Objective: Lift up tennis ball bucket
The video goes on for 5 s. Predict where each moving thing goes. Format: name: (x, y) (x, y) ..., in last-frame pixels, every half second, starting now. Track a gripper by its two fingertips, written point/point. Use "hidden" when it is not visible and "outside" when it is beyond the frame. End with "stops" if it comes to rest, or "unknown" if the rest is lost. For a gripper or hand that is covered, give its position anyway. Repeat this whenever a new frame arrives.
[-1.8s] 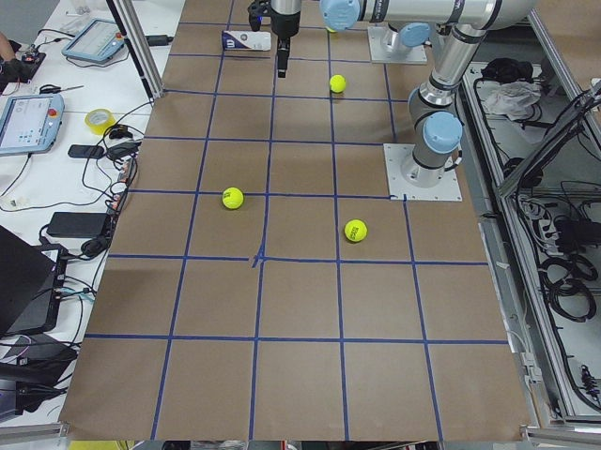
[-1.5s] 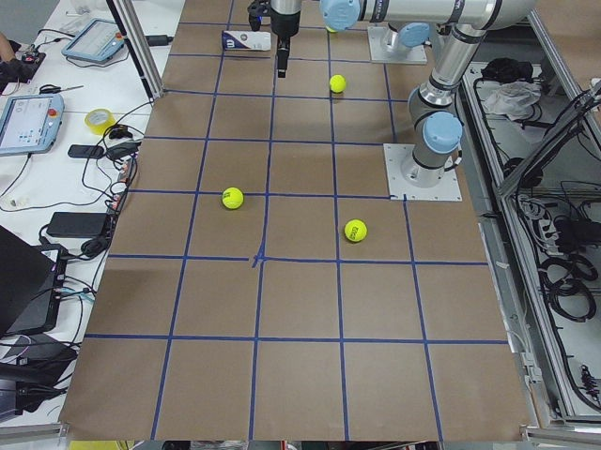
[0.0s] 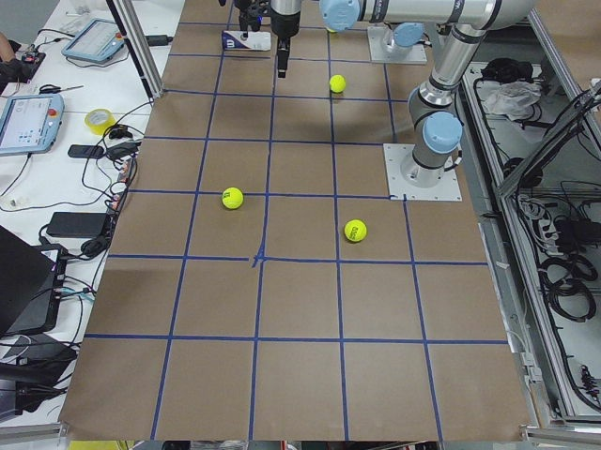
white and navy tennis ball can: (246, 40) (246, 41) (246, 41) (246, 41) (245, 41) (245, 41) (245, 52) (245, 63) (248, 74) (253, 87) (257, 97)
left gripper: (244, 38)/(245, 29) (244, 44)/(245, 34) (244, 50)/(245, 40) (244, 52)/(245, 42) (244, 51)/(244, 42) (243, 50)/(244, 42) (249, 58)/(241, 50) (255, 65)/(237, 59) (260, 75)/(238, 71) (264, 87)/(242, 85) (268, 98)/(246, 96)
right gripper: (282, 78)/(282, 70) (283, 78)/(283, 71) (284, 79)/(284, 71) (285, 79)/(285, 71) (285, 79)/(285, 71) (285, 79)/(285, 71) (283, 83)/(283, 76) (282, 87)/(282, 80) (281, 91)/(281, 84) (281, 95)/(281, 88) (281, 97)/(281, 89)

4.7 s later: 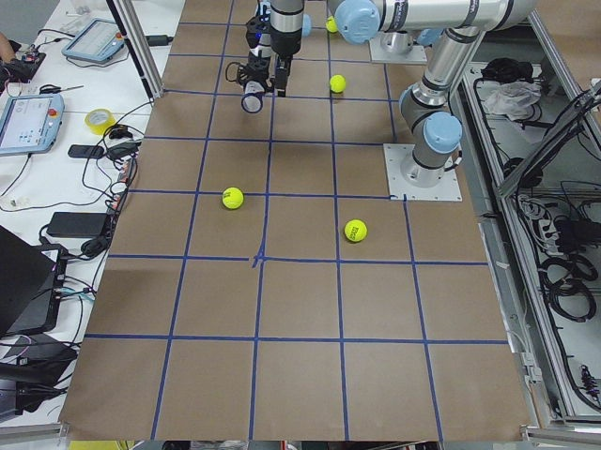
white and navy tennis ball can: (254, 91) (259, 100) (259, 106) stops
left gripper: (266, 92)/(243, 90) (270, 101)/(247, 100) (271, 108)/(248, 106) (270, 105)/(247, 103) (273, 83)/(247, 81) (275, 29)/(249, 28) outside outside outside outside outside
right gripper: (281, 97)/(281, 89) (281, 97)/(281, 90) (282, 98)/(282, 90) (282, 98)/(282, 90) (283, 98)/(283, 90) (283, 97)/(283, 89) (277, 100)/(277, 92) (268, 110)/(268, 102) (259, 122)/(259, 113) (256, 128)/(256, 120) (254, 130)/(254, 122)

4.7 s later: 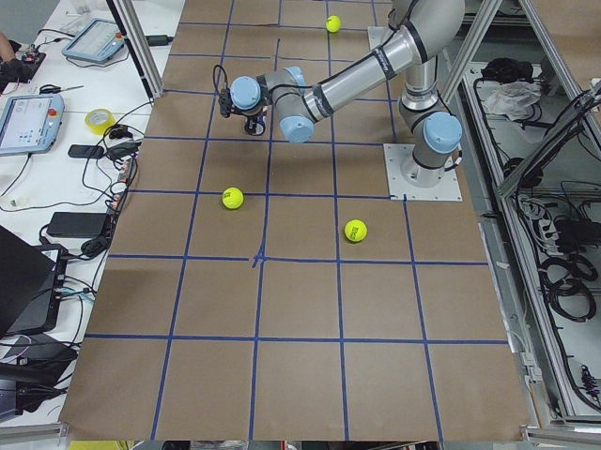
white and navy tennis ball can: (257, 109) (257, 109) (257, 109) (257, 109) (257, 108) (253, 106) (243, 99) (239, 99) (236, 100) (241, 102) (242, 102)
right gripper: (254, 130)/(254, 122) (254, 130)/(254, 122) (254, 130)/(254, 122) (254, 130)/(254, 122) (253, 129)/(253, 122) (250, 123)/(250, 118) (240, 107)/(240, 102) (237, 98)/(237, 93) (234, 90)/(234, 84) (239, 89)/(239, 83) (244, 82)/(244, 75)

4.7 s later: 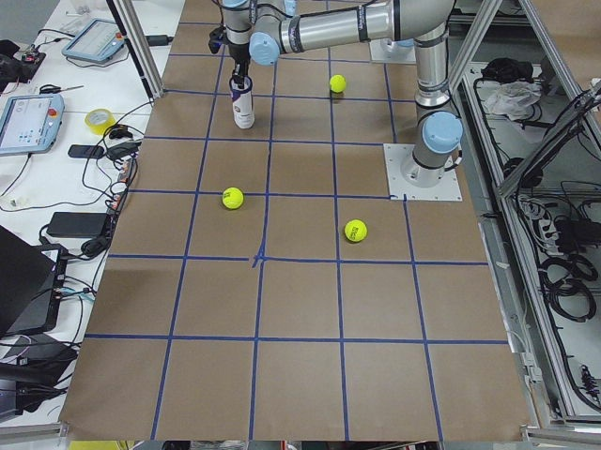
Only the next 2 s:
right gripper: (240, 89)/(240, 82) (246, 77)/(246, 71) (251, 66)/(251, 59) (259, 62)/(259, 54) (274, 79)/(274, 71)

